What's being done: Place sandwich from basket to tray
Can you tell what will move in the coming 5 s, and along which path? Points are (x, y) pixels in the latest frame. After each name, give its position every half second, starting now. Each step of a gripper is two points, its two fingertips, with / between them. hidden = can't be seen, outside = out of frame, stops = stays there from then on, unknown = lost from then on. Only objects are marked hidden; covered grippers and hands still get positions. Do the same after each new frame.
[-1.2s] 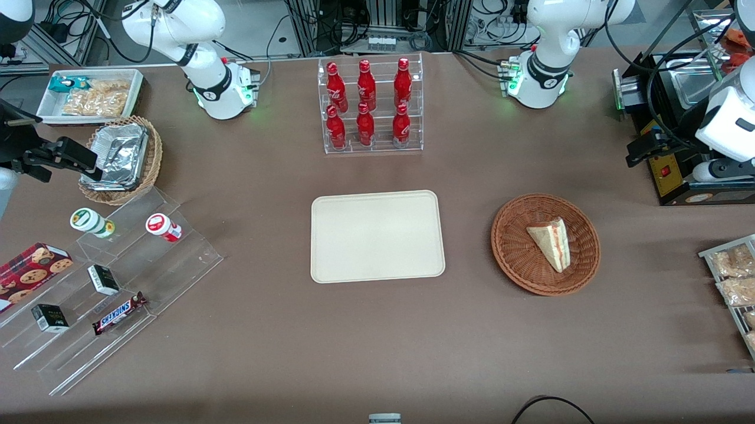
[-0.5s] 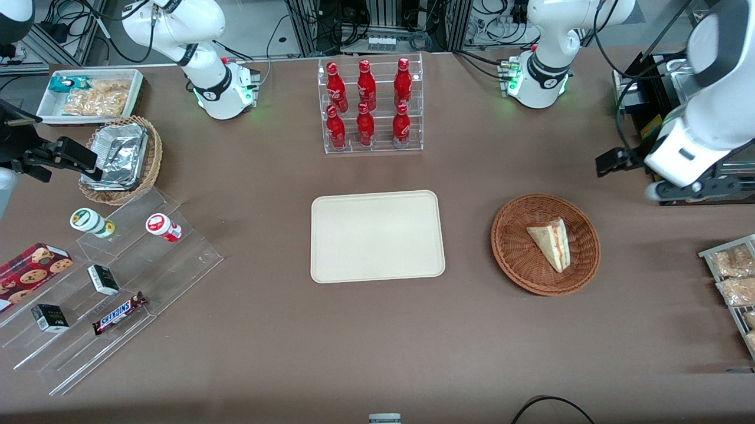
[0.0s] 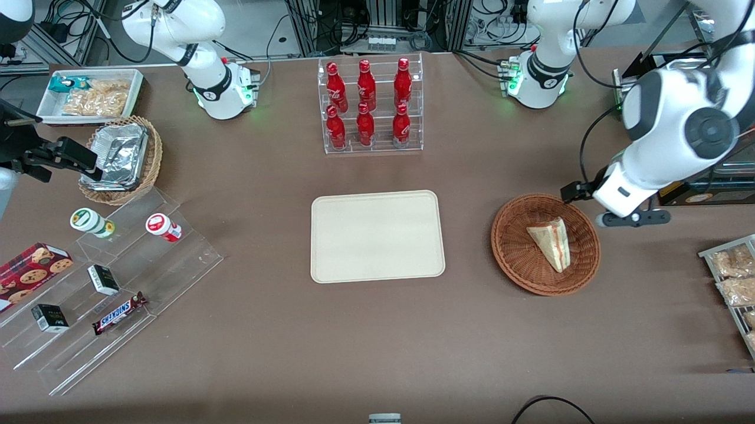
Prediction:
triangular sandwich: (551, 244) (551, 244) (551, 244) (551, 244) (549, 243) (542, 238) (535, 234) (488, 235) (433, 236) (386, 237) (376, 233)
gripper: (567, 201)/(604, 198) (552, 214)/(585, 210) (548, 231)/(575, 215) (543, 239)/(569, 222) (539, 241)/(562, 226) (548, 230)/(557, 226) (540, 220)/(546, 218) (474, 218)/(479, 217) (414, 225)/(420, 224) (380, 223)/(385, 222) (374, 220)/(379, 219)

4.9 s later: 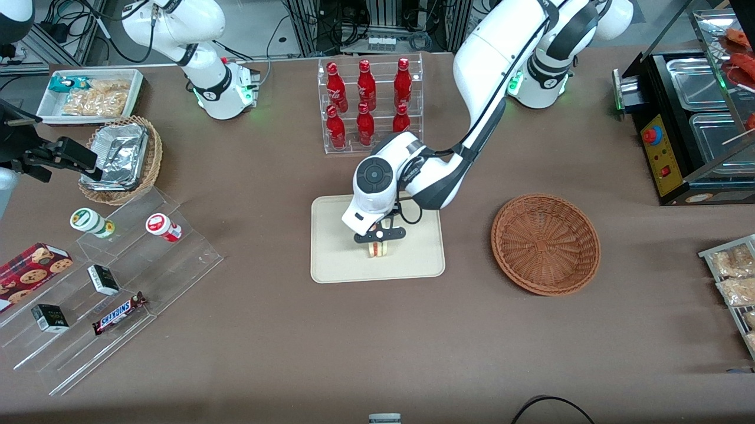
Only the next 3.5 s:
gripper: (374, 219)/(379, 219) (366, 223)/(384, 221) (359, 217)/(393, 213) (406, 217)/(443, 210) (462, 226)/(500, 218) (516, 215)/(557, 209) (553, 184)/(597, 182) (596, 166)/(642, 166)

